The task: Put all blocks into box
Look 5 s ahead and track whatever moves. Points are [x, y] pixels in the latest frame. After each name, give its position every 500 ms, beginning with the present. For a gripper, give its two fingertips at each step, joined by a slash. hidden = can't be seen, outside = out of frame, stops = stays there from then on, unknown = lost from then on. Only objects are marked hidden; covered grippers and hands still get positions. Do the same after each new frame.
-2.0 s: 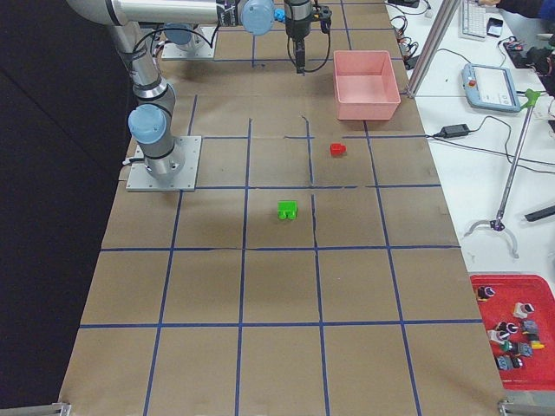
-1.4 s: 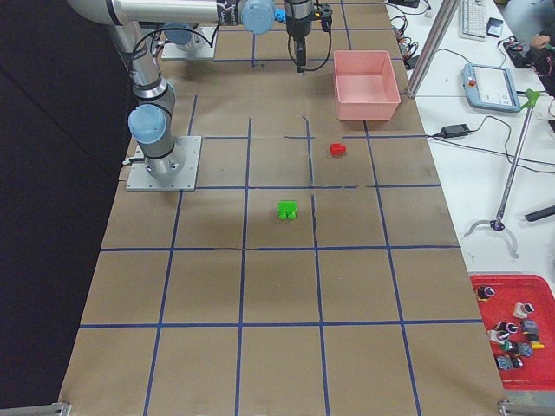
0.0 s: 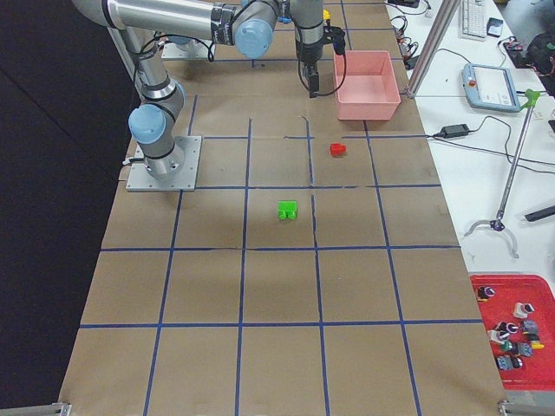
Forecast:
robot's left gripper: outside outside outside outside outside [298, 5]/[286, 10] [297, 14]/[287, 21] [294, 17]/[283, 23] [290, 17]/[280, 23] [291, 17]/[281, 23] [291, 17]/[284, 21]
robot's right gripper: [309, 78]/[313, 97] [308, 107]/[313, 127] [308, 137]/[313, 158] [304, 169]/[306, 191] [298, 186]/[297, 208] [293, 192]/[292, 214] [293, 198]/[292, 220] [291, 200]/[290, 221] [290, 201]/[289, 221] [286, 206]/[286, 220] [294, 202]/[293, 217]

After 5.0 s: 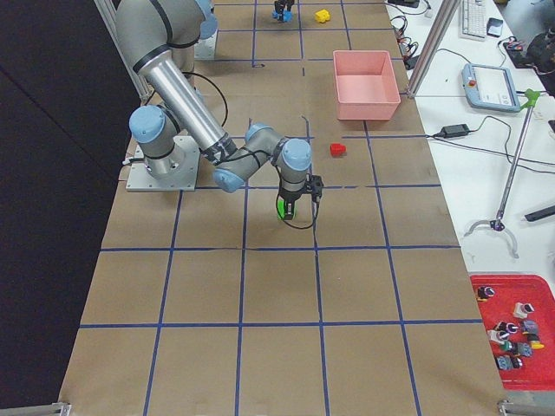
green block: [286, 209] [339, 162] [362, 128] [368, 102] [374, 75] [369, 82] [362, 91] hidden hidden [361, 93] [361, 93]
blue block: [282, 16] hidden hidden hidden hidden hidden hidden hidden hidden [356, 70] [353, 74]
robot's left gripper: [291, 18]/[284, 22] [297, 7]/[290, 11] outside outside outside outside/[357, 4] [361, 20]/[364, 26] [360, 45]/[363, 52] [360, 59]/[362, 66] [364, 56]/[366, 65] [367, 41]/[371, 51]
robot's right gripper: [291, 203]/[291, 217] [338, 168]/[342, 183] [385, 99]/[394, 110] [387, 68]/[395, 78] [373, 66]/[379, 77] [370, 62]/[380, 78] [381, 74]/[391, 91] [369, 104]/[377, 121] [350, 122]/[355, 139] [340, 134]/[342, 151] [335, 140]/[336, 157]

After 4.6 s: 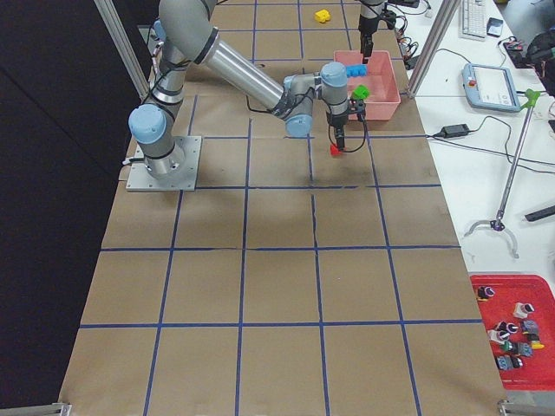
red block: [337, 149] [337, 149] [337, 149] [344, 143] [351, 138] [362, 116] [372, 92] [382, 69] [381, 78] [377, 93] [377, 93]
blue block: [356, 70] [353, 76] [350, 81] hidden hidden hidden hidden [349, 81] stops
robot's left gripper: [364, 54]/[367, 63] [368, 34]/[373, 45] outside/[368, 8] outside outside outside/[334, 6] [321, 11]/[332, 17] [320, 17]/[331, 23] [320, 19]/[328, 23] [325, 9]/[332, 13] outside
robot's right gripper: [338, 136]/[340, 153] [335, 140]/[336, 157] [335, 142]/[336, 158] [334, 149]/[334, 155] [347, 137]/[348, 143] [365, 101]/[366, 108] [369, 72]/[370, 78] [377, 62]/[379, 70] [380, 54]/[384, 72] [378, 55]/[382, 73] [365, 61]/[371, 79]

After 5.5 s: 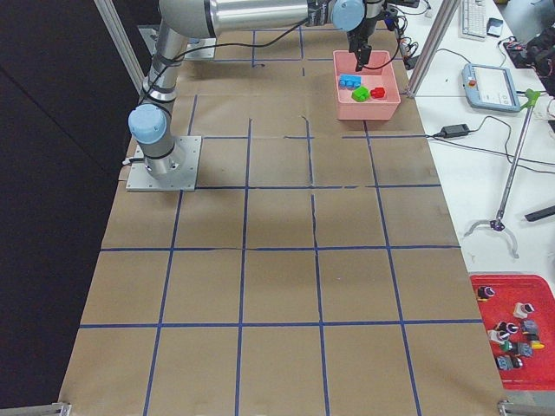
yellow block: hidden hidden [356, 53] [368, 64] [377, 73] stops
robot's left gripper: outside [356, 20]/[359, 26] [359, 53]/[360, 60] [369, 58]/[371, 67] [369, 41]/[372, 52] [357, 4]/[360, 16] outside outside/[305, 1] stops
robot's right gripper: [342, 53]/[348, 70] [303, 48]/[307, 66] [277, 57]/[279, 75] [281, 57]/[282, 74] stops

